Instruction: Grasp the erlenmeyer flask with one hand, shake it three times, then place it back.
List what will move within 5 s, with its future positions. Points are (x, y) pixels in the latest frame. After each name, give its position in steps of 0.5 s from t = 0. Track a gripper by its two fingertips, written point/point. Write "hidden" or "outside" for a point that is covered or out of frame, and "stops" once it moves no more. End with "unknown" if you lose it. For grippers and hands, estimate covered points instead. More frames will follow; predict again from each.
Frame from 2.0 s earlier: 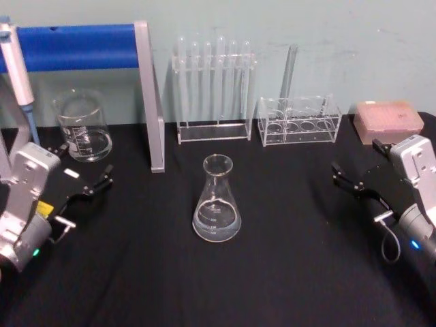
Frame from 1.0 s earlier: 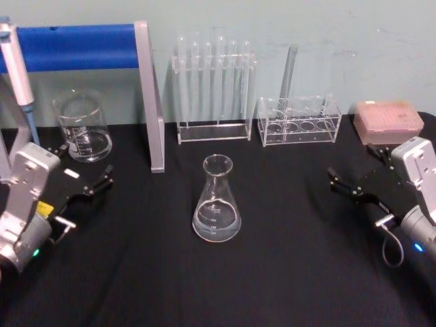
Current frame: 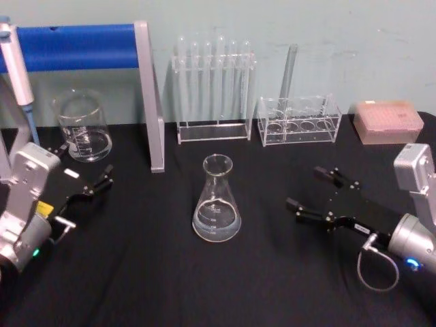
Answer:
glass erlenmeyer flask: (217, 203) (217, 203) (217, 203) (217, 203) (217, 203) (217, 203) (217, 203) (217, 203) (217, 203) (218, 203) (229, 161)
robot's right gripper: (291, 203)/(317, 173) (256, 204)/(278, 172) (227, 201)/(247, 168) (211, 197)/(230, 164) (206, 195)/(224, 162) (205, 194)/(223, 162) (205, 194)/(223, 162) (206, 191)/(222, 164) (210, 185)/(218, 170) (210, 185)/(218, 171) (216, 146)/(227, 133)

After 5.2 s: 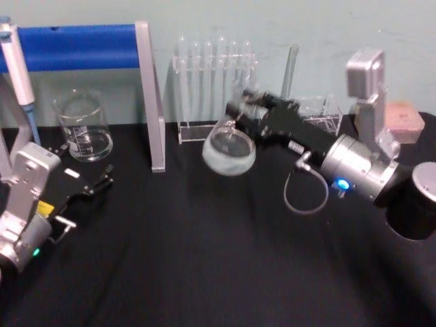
glass erlenmeyer flask: (235, 134) (275, 106) (256, 116) (206, 149) (203, 153) (241, 130) (279, 107) (266, 113) (239, 125) (248, 121) (266, 112)
robot's right gripper: (235, 104)/(250, 92) (274, 80)/(293, 72) (265, 86)/(282, 77) (193, 128)/(206, 112) (164, 152)/(175, 133) (176, 136)/(189, 119) (272, 81)/(289, 71) (310, 72)/(328, 64) (247, 94)/(262, 83) (175, 133)/(188, 117) (187, 122)/(200, 106)

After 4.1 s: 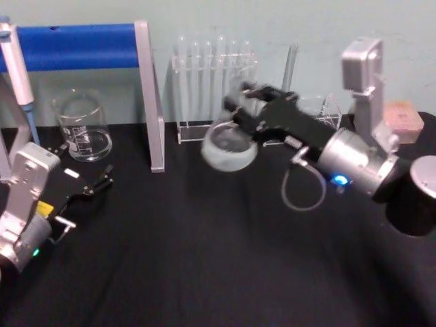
glass erlenmeyer flask: (234, 128) (252, 119) (270, 110) (292, 102) (255, 120) (219, 138) (182, 158) (200, 144) (275, 110) (291, 105) (257, 123)
robot's right gripper: (232, 101)/(247, 89) (172, 135)/(184, 119) (204, 111)/(217, 97) (290, 76)/(307, 67) (308, 74)/(326, 65) (224, 107)/(239, 94) (171, 136)/(183, 120) (186, 125)/(198, 110) (278, 80)/(295, 71) (313, 75)/(330, 67) (256, 95)/(271, 85)

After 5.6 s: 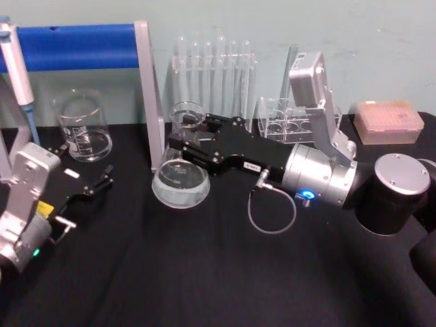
glass erlenmeyer flask: (182, 162) (187, 158) (210, 151) (218, 154) (219, 165) (223, 181) (224, 191) (222, 201) (222, 205) (222, 209) (221, 213)
robot's right gripper: (175, 138)/(187, 122) (181, 134)/(192, 119) (205, 127)/(218, 113) (213, 131)/(226, 117) (213, 142)/(224, 127) (216, 160)/(226, 145) (216, 171)/(226, 156) (214, 182)/(223, 167) (213, 188)/(222, 173) (212, 191)/(221, 176) (212, 194)/(221, 179)

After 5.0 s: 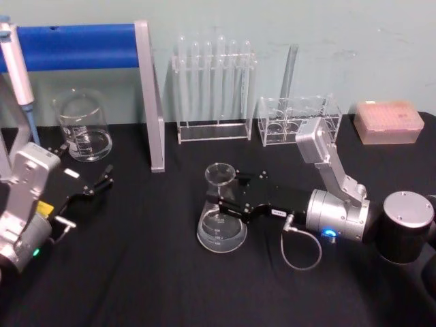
robot's right gripper: (212, 194)/(221, 179) (213, 194)/(222, 179) (213, 194)/(222, 179) (210, 199)/(224, 175) (208, 204)/(228, 171) (212, 205)/(231, 173) (225, 220)/(244, 185) (256, 204)/(280, 174) (276, 151)/(311, 133) (288, 161)/(324, 149) (280, 178)/(316, 166)

